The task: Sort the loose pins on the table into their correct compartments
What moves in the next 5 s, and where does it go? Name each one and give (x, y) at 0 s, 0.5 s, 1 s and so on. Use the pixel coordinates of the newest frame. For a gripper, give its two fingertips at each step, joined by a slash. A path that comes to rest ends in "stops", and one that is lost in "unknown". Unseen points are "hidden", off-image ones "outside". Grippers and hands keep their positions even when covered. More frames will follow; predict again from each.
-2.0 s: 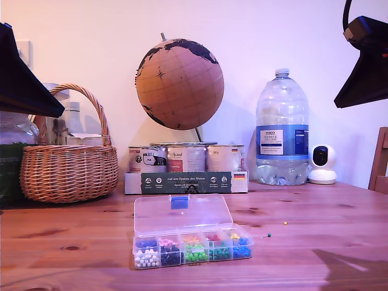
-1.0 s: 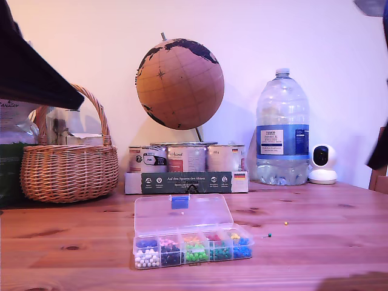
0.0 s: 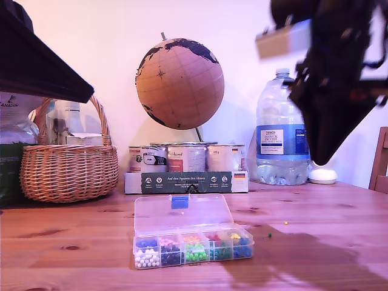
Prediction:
left gripper: (91, 95)/(89, 98) (90, 96)/(88, 99) (90, 96)/(87, 99) (89, 97)/(87, 100) (88, 100)/(86, 103) (87, 103)/(84, 106) (85, 105)/(83, 108) (83, 108)/(81, 111) (82, 110)/(80, 113) stops
right gripper: (316, 162)/(321, 165) (307, 172)/(313, 175) (298, 181)/(306, 186) (290, 191)/(298, 196) (287, 201)/(296, 207) (284, 212)/(293, 218) (281, 216)/(290, 222) (280, 218)/(288, 225) (280, 220)/(289, 226) (283, 221)/(290, 226) (284, 223)/(288, 225)

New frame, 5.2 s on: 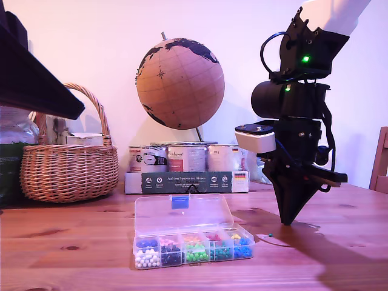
left gripper: (81, 113)/(79, 116) (81, 114)/(78, 117) (79, 118)/(77, 121) (79, 118)/(76, 121) (79, 118)/(76, 121) (78, 120)/(76, 122) (78, 121)/(75, 123) (77, 122)/(75, 125) stops
right gripper: (284, 223)/(287, 225) (282, 221)/(286, 223) (279, 209)/(282, 210) (260, 174)/(264, 174) (232, 129)/(236, 129) (245, 117)/(248, 118) (249, 136)/(253, 137) (235, 170)/(239, 171) (227, 201)/(231, 202) (223, 214)/(227, 214) (223, 215)/(228, 215)

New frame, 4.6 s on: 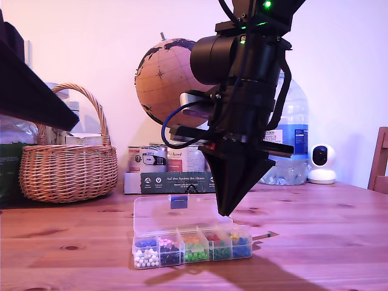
left gripper: (76, 124)/(73, 127) (76, 124)/(73, 127) (76, 124)/(73, 127) (76, 124)/(73, 127) (75, 125)/(73, 128) (73, 129)/(71, 132) (72, 133)/(69, 136) stops
right gripper: (222, 215)/(227, 216) (223, 215)/(229, 215) (224, 214)/(231, 215) (237, 218)/(242, 219) (250, 220)/(254, 221) (259, 215)/(263, 218) (267, 210)/(273, 215) (263, 211)/(270, 215) (260, 213)/(267, 217) (262, 223)/(270, 229) (263, 231)/(271, 237)

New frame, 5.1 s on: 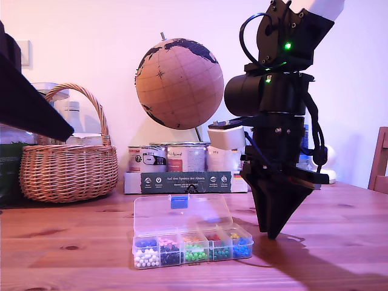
right gripper: (263, 232)/(272, 238) (267, 231)/(275, 238) (268, 232)/(274, 237) (268, 233)/(272, 237) (269, 235)/(273, 237) (277, 233)/(280, 235) (266, 219)/(270, 219) (227, 187)/(230, 188) (208, 179)/(212, 180) (216, 200)/(221, 201) (215, 212)/(220, 213)

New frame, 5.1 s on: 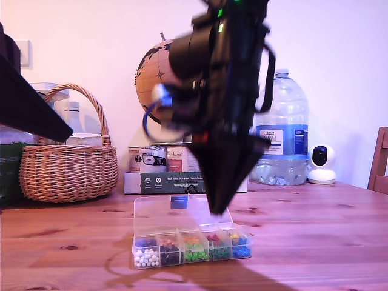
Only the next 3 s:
left gripper: (69, 136)/(67, 139) (69, 136)/(67, 139) (69, 136)/(67, 139) (69, 136)/(67, 139) (71, 133)/(69, 136) (85, 111)/(82, 113) (101, 68)/(99, 70)
right gripper: (215, 214)/(219, 215) (210, 228)/(215, 229) (210, 232)/(217, 232) (209, 231)/(215, 232) (201, 182)/(205, 183) (203, 83)/(206, 84) (238, 84)/(241, 85)

